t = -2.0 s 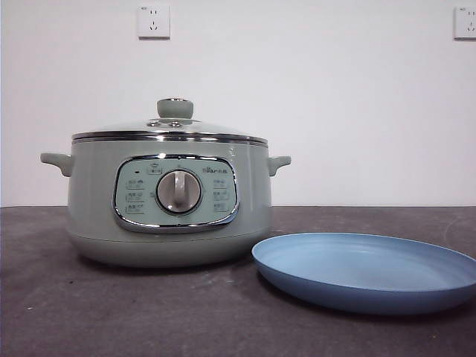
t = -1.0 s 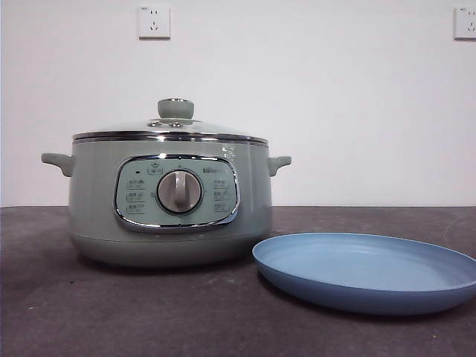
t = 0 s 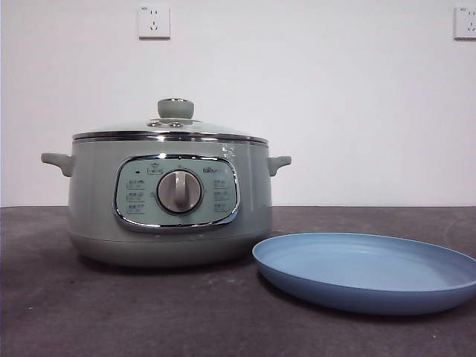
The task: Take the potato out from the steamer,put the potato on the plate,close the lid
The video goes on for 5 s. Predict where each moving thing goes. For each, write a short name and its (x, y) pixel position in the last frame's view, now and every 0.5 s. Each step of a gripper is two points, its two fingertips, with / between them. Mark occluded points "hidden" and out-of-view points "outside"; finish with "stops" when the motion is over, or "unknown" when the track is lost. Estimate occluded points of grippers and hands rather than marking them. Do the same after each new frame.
glass steamer lid with knob: (170, 123) (170, 123) (170, 123) (170, 123) (170, 123) (171, 123) (132, 62) (74, 5) hidden hidden hidden
left gripper: outside outside (83, 19)/(126, 0) (136, 74)/(182, 55) (157, 112)/(204, 100) (163, 117)/(197, 112) outside outside outside outside outside
right gripper: outside outside outside outside outside outside (398, 0)/(432, 38) (307, 0)/(358, 42) (182, 16)/(246, 70) (134, 122)/(200, 138) (134, 182)/(195, 187)

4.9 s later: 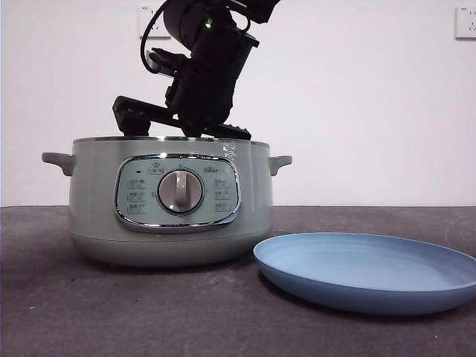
glass steamer lid with knob: hidden hidden hidden hidden hidden hidden hidden (78, 3) (112, 26) (151, 79) (166, 113)
orange-brown potato: hidden hidden (251, 13) (345, 32) (374, 161) (366, 236) (364, 252) stops
left gripper: outside outside outside outside outside outside outside outside (119, 19)/(162, 13) (138, 60)/(176, 56) (158, 100)/(191, 97)
right gripper: (132, 182)/(196, 187) (150, 176)/(189, 180) (199, 2)/(249, 16) outside (334, 158)/(391, 147) (327, 229)/(380, 224) (324, 239)/(379, 234) (317, 207)/(387, 209) (337, 127)/(413, 143) outside outside

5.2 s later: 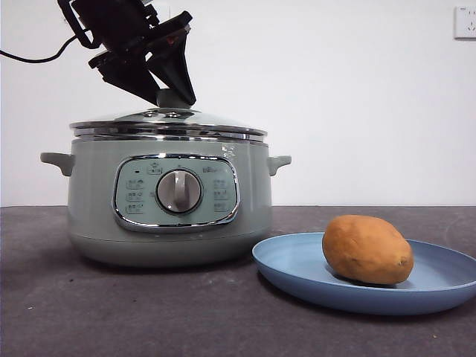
left gripper: (161, 106)/(193, 103) (164, 116)/(196, 113) (150, 89)/(193, 77) outside outside outside outside outside outside outside outside

